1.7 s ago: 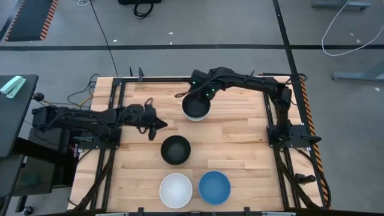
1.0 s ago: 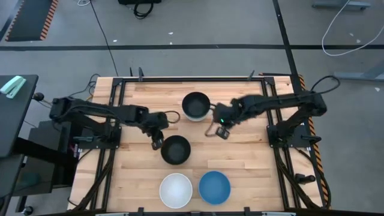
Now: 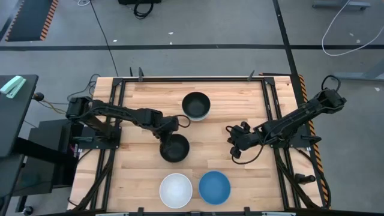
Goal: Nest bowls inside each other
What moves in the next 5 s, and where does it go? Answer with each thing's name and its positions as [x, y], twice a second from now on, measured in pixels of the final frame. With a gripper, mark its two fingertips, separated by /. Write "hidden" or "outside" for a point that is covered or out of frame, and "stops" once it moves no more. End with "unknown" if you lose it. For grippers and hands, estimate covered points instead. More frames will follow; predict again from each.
black bowl: [175, 148] [173, 147] [172, 145] [172, 145] [172, 145] [171, 144] [173, 144] [177, 137] [185, 106] [190, 99] [194, 100]
robot's left gripper: [169, 138]/[170, 140] [170, 138]/[171, 140] [171, 138]/[171, 138] [167, 130]/[168, 133] [166, 130]/[167, 133] [167, 132]/[168, 135] [169, 132]/[169, 133] [173, 126]/[173, 126] [182, 92]/[182, 93] [185, 85]/[185, 86] [191, 92]/[191, 92]
robot's right gripper: [228, 141]/[228, 139] [226, 141]/[226, 140] [225, 142]/[226, 140] [225, 142]/[226, 140] [225, 142]/[226, 140] [225, 141]/[226, 140] [226, 141]/[226, 140] [226, 141]/[226, 140] [225, 141]/[226, 139] [221, 134]/[222, 133] [219, 112]/[220, 111]

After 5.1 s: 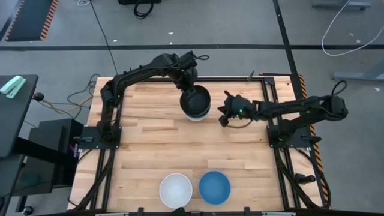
black bowl: [195, 100] [194, 101] [193, 98] [187, 102] [186, 105] [187, 107] [189, 109] stops
black bowl: [196, 105] [196, 105] [194, 105] [190, 107] [188, 108] [188, 109] [189, 110] stops
pale gray bowl: [196, 108] [196, 108] [194, 109] [190, 110] [188, 111] [188, 112] [189, 113] stops
robot's left gripper: [191, 92]/[191, 92] [190, 93]/[190, 93] [187, 90]/[187, 90] [181, 93]/[181, 93] [179, 97]/[179, 97] [181, 99]/[181, 99] [183, 101]/[183, 101] [183, 101]/[184, 103] [183, 100]/[186, 103] [186, 97]/[188, 100] [184, 94]/[186, 96]
robot's right gripper: [218, 108]/[218, 108] [213, 103]/[213, 103] [206, 104]/[206, 104] [205, 107]/[205, 107] [208, 108]/[208, 108] [210, 111]/[210, 111] [210, 113]/[210, 113] stops

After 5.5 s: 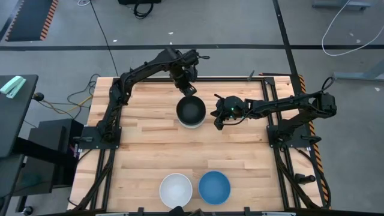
robot's left gripper: [187, 93]/[188, 93] [185, 98]/[185, 98] [187, 97]/[187, 97] [187, 98]/[187, 98] [186, 96]/[187, 96] [181, 93]/[181, 93] [181, 93]/[181, 93] [182, 94]/[182, 94] [185, 105]/[185, 105] [188, 119]/[188, 120] [184, 124]/[185, 124]
robot's right gripper: [211, 114]/[211, 113] [211, 114]/[211, 114] [211, 114]/[211, 114] [211, 116]/[211, 116] [211, 114]/[211, 114] [207, 109]/[207, 109] [205, 110]/[205, 110] [206, 111]/[206, 111] [217, 132]/[217, 132] [223, 151]/[223, 151] [228, 156]/[228, 156]

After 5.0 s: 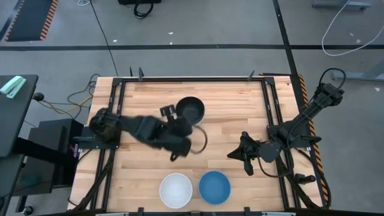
robot's left gripper: [184, 124]/[185, 124] [179, 138]/[180, 139] [177, 154]/[177, 154] [182, 154]/[182, 154] [192, 159]/[192, 160] [181, 145]/[181, 147] [172, 152]/[172, 152] [169, 155]/[169, 156] stops
robot's right gripper: [228, 156]/[228, 156] [226, 158]/[226, 158] [226, 158]/[226, 158] [227, 161]/[227, 161] [228, 161]/[228, 161] [227, 161]/[227, 161] [225, 161]/[225, 160] [224, 169]/[224, 167] [226, 178]/[227, 176] stops

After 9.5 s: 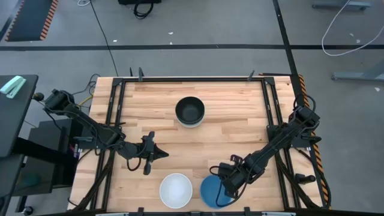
blue bowl: [216, 191] [215, 191] [211, 197] [211, 197] [211, 197] [212, 198] [214, 198] [215, 196] [210, 180] [210, 159] [206, 130]
robot's right gripper: [226, 181]/[227, 178] [226, 182]/[227, 179] [226, 183]/[227, 180] [224, 187]/[225, 181] [224, 187]/[225, 182] [222, 189]/[223, 184] [221, 189]/[221, 185] [217, 181]/[218, 181] [210, 167]/[210, 166] [212, 147]/[212, 147] [212, 119]/[212, 119]

